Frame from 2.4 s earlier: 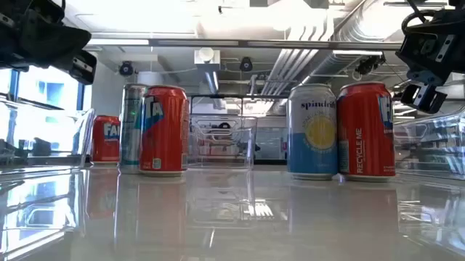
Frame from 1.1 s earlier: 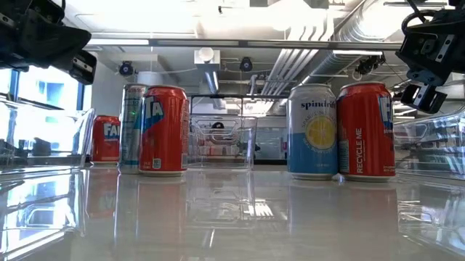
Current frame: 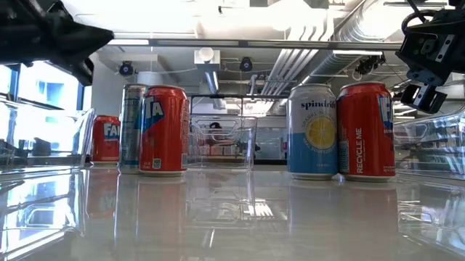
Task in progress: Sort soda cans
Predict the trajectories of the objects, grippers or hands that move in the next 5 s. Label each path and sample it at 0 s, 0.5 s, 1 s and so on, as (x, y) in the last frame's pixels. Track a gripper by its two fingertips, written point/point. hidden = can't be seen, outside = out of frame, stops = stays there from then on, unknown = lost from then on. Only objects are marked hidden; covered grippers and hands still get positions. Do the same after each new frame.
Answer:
slim silver and blue can: (134, 128) (134, 128) (134, 128) (134, 128) (137, 129) (134, 128) (134, 128) (134, 128) (184, 63) (201, 98) (203, 122)
robot's left gripper: (116, 38)/(116, 38) (122, 14)/(118, 5) (149, 37)/(143, 23) (154, 82)/(138, 71) (154, 97)/(139, 91) (154, 85)/(137, 79) (150, 101)/(135, 99) (149, 106)/(139, 103) (184, 34)/(182, 27) (212, 92)/(213, 90) (206, 102)/(206, 99)

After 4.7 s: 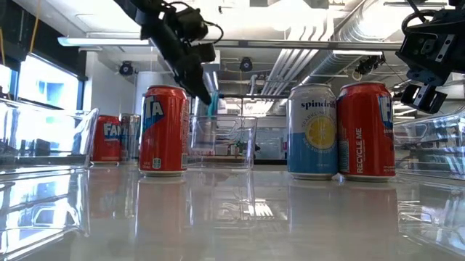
slim silver and blue can: (205, 122) (201, 123) (199, 133) stops
robot's left gripper: (208, 103)/(209, 102) (205, 107)/(205, 104) (202, 114)/(202, 112) (203, 114)/(202, 110) (206, 85)/(207, 81) (150, 83)/(161, 83) (132, 112)/(143, 112) (128, 116)/(140, 116) (125, 116)/(135, 117) (121, 124)/(132, 125) (134, 122)/(140, 123)

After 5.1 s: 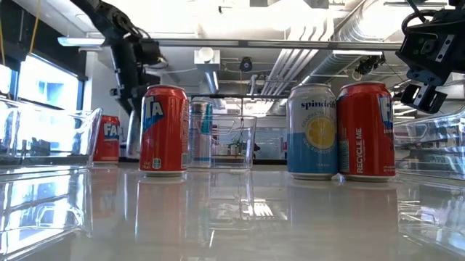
slim silver and blue can: (137, 133) (183, 116) (231, 102) (225, 121) (227, 126) (228, 130) (229, 133) stops
robot's left gripper: (138, 118)/(145, 119) (203, 63)/(204, 64) (225, 90)/(224, 89) (220, 108)/(219, 105) (222, 114)/(221, 109) (225, 112)/(223, 106) (225, 85)/(224, 77) (209, 27)/(206, 11) outside outside outside

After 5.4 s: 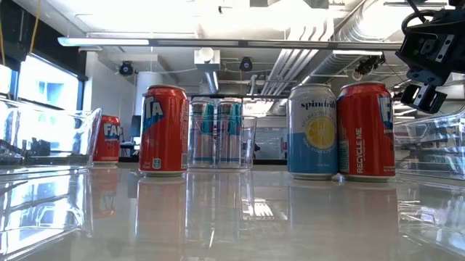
slim silver and blue can: hidden hidden hidden hidden (141, 40) (179, 103) (202, 112) stops
robot's left gripper: outside outside outside outside (129, 9)/outside (177, 74)/(173, 59) (195, 76)/(191, 53) (188, 8)/outside (195, 19)/outside (206, 53)/(201, 25) (207, 65)/(201, 38)

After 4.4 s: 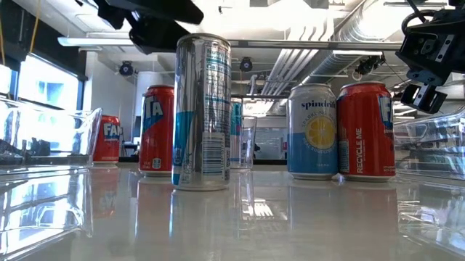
slim silver and blue can: (202, 112) (202, 112) (202, 112) (201, 112) (200, 112) (193, 105) (230, 22) (198, 96) (200, 110) (202, 125) (204, 130)
robot's left gripper: (205, 49)/(200, 21) (209, 65)/(205, 37) (210, 53)/(201, 21) (219, 71)/(210, 51) (212, 74)/(204, 60) (208, 60)/(199, 44) (224, 3)/outside (198, 79)/(205, 77) (198, 102)/(205, 98) (202, 106)/(209, 101) (203, 115)/(210, 110)

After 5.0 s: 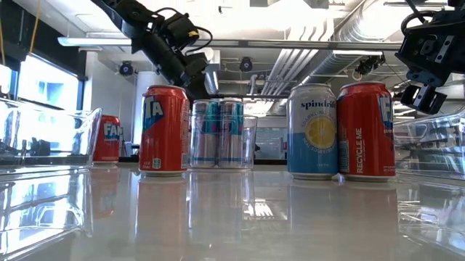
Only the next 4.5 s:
slim silver and blue can: (204, 130) (205, 130) (208, 130) (211, 130) (216, 131) (214, 131) (215, 131) (215, 133) stops
robot's left gripper: (203, 115)/(210, 110) (203, 116)/(211, 109) (200, 106)/(208, 100) (209, 107)/(217, 102) (216, 112)/(222, 108) (213, 109)/(219, 107) (215, 103)/(219, 101) (216, 109)/(222, 109) (210, 112)/(216, 113) (209, 110)/(215, 111)

